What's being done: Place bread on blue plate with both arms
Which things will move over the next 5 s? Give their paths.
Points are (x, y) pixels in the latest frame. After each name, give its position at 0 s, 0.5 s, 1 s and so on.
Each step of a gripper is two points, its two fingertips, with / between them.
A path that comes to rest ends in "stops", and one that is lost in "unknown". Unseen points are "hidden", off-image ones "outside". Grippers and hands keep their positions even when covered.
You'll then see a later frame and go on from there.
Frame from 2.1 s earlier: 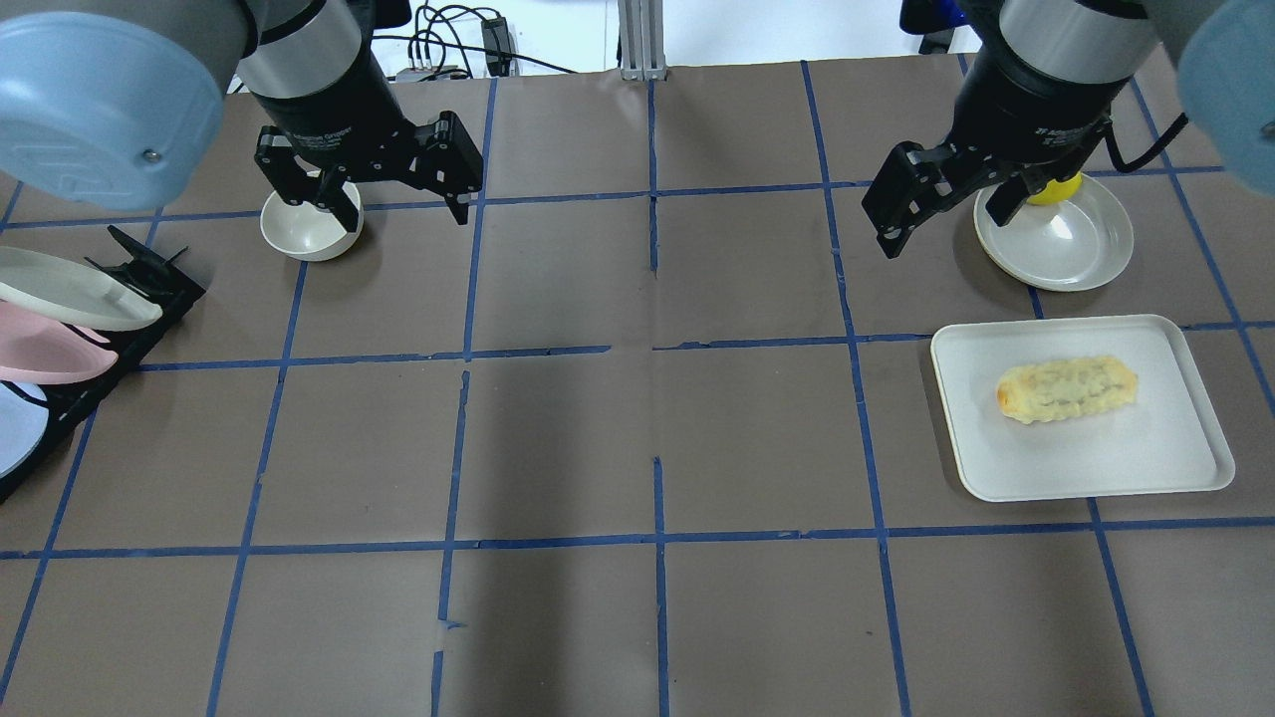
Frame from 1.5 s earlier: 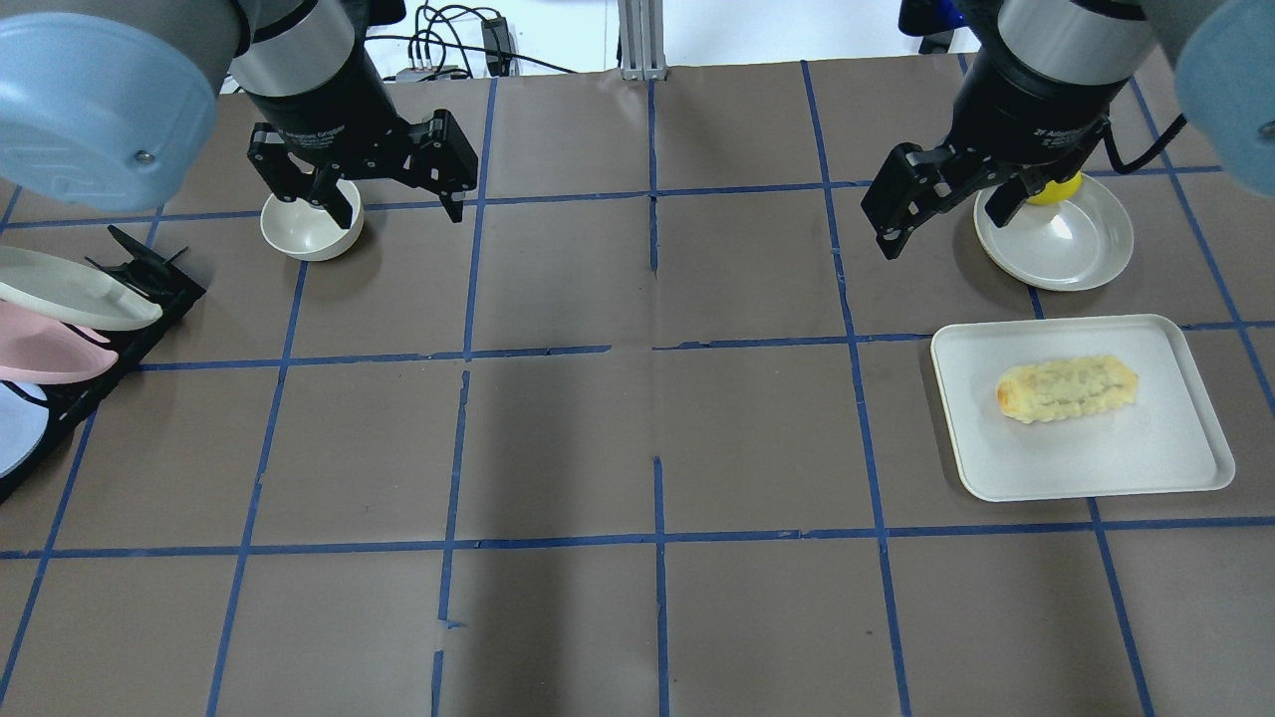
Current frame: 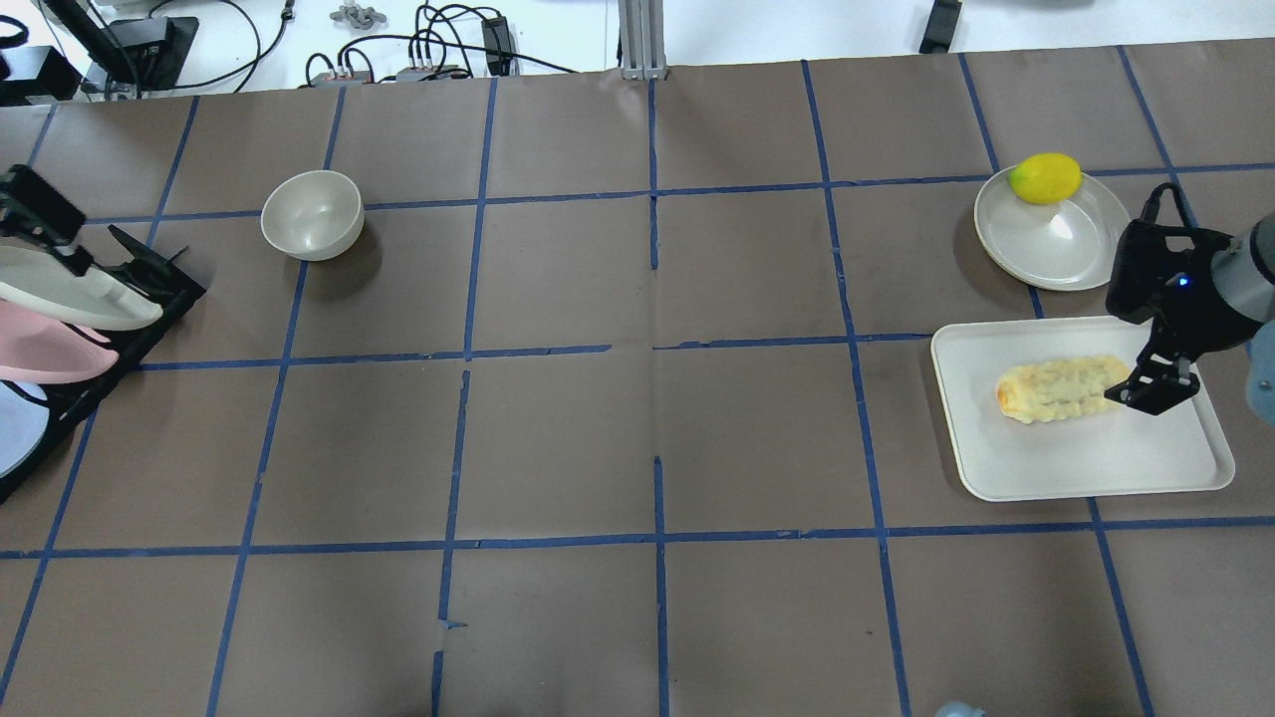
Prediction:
yellow bread: (1068, 388) (1068, 388) (1066, 393) (1067, 391) (1090, 374) (1157, 335) (1208, 309) stops
robot's left gripper: outside/(83, 274) outside outside outside outside outside outside outside outside outside outside
robot's right gripper: (1112, 397)/(1127, 326) (1073, 384)/(1085, 317) (1048, 397)/(1058, 333) (1036, 408)/(1049, 360) (1066, 380)/(1072, 366) (1133, 335)/(1136, 329) (1203, 306)/(1205, 300) stops

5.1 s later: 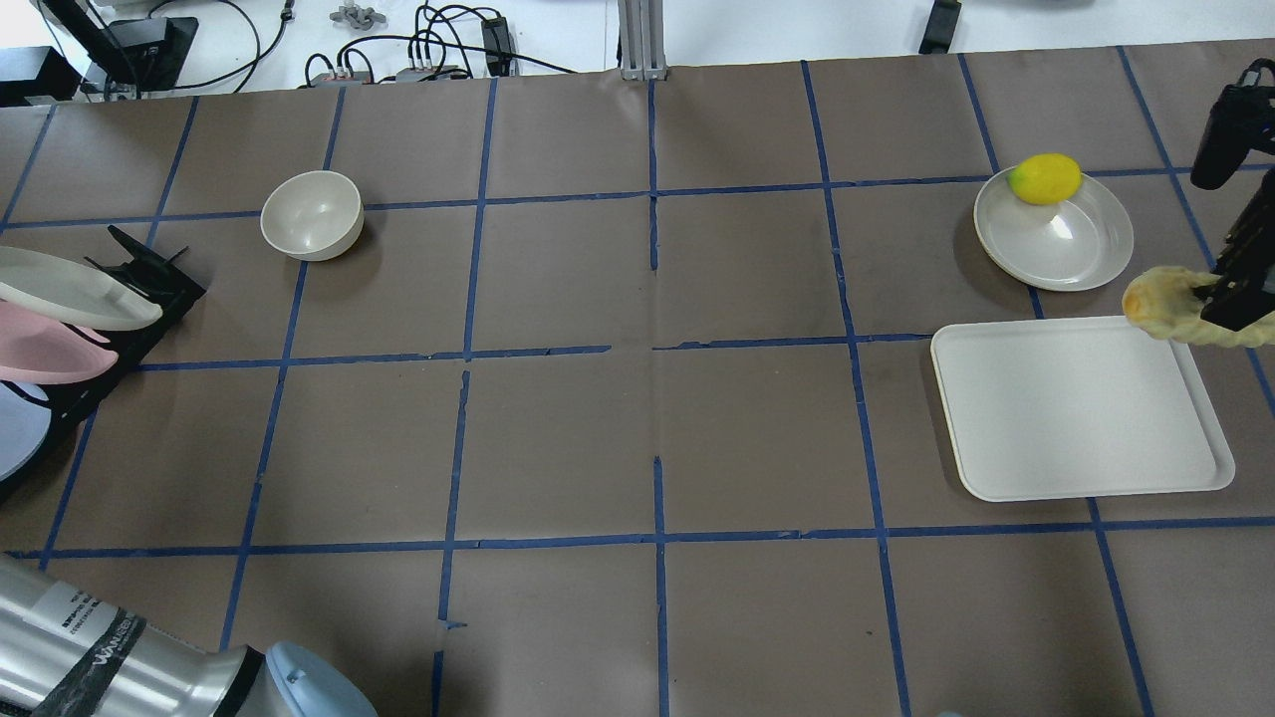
yellow bread: (1213, 305) (1213, 305) (1213, 303) (1181, 288) (1137, 285) (1083, 302) (1036, 312) (1032, 313) (991, 291) (914, 253) (833, 236)
blue plate: (8, 426) (8, 426) (5, 425) hidden hidden hidden (183, 347) (411, 318) (531, 318) (581, 328) (612, 341)
robot's left gripper: outside outside outside outside outside outside (132, 306)/(135, 306) (358, 296)/(361, 295) (493, 300)/(497, 299) (549, 312)/(554, 310) (540, 311)/(581, 293)
robot's right gripper: (1198, 308)/(1200, 302) (1198, 309)/(1199, 302) (1199, 309)/(1200, 302) (1158, 288)/(1160, 281) (1098, 281)/(1101, 274) (1049, 305)/(1053, 298) (997, 313)/(1001, 306) (996, 315)/(1001, 308) (990, 296)/(995, 289) (920, 240)/(926, 235) (811, 234)/(815, 228)

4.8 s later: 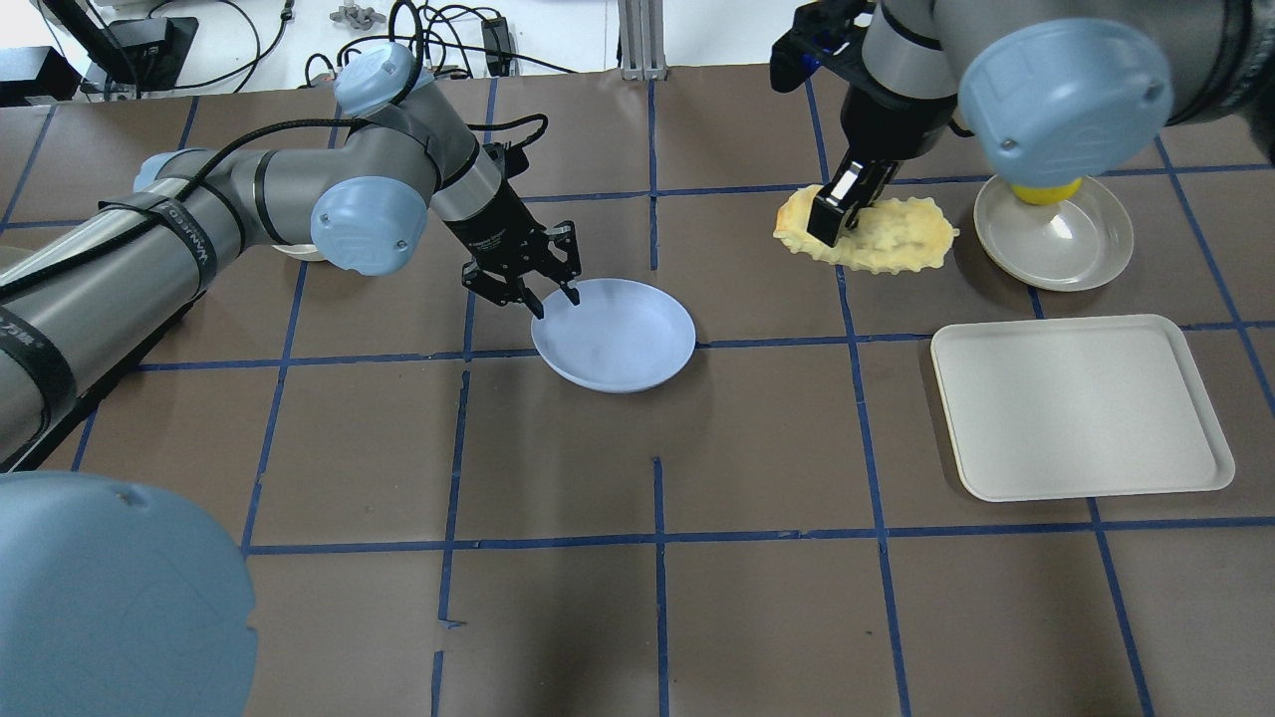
yellow bread: (865, 229) (777, 247) (689, 265) (650, 296) (623, 331) (612, 345) stops
blue plate: (614, 335) (608, 351) (603, 367) stops
robot's left gripper: (548, 313)/(573, 303) (508, 296)/(572, 271) (411, 280)/(481, 262) (319, 258)/(399, 249) (310, 212)/(401, 212) (317, 200)/(408, 204) (323, 201)/(417, 195) (314, 213)/(411, 203) stops
robot's right gripper: (845, 231)/(851, 225) (748, 249)/(752, 244) (672, 261)/(676, 256) (604, 296)/(611, 289) (575, 329)/(609, 300) (666, 278)/(720, 221) (879, 223)/(940, 165) (1008, 261)/(1074, 209) (1002, 313)/(1070, 261) (992, 291)/(1090, 268) (999, 284)/(1105, 268)

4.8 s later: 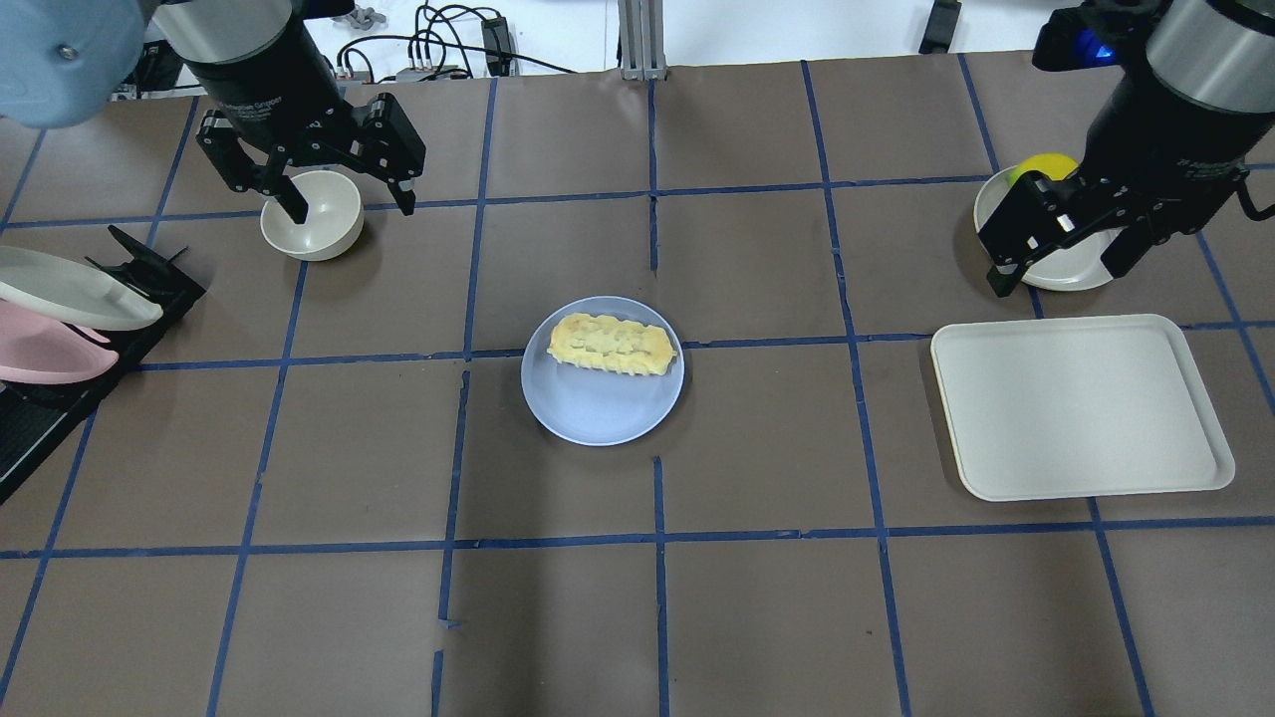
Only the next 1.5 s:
robot's right gripper: (997, 289)/(1103, 273) (998, 248)/(1104, 233) (929, 262)/(1030, 239) (905, 291)/(1003, 265)

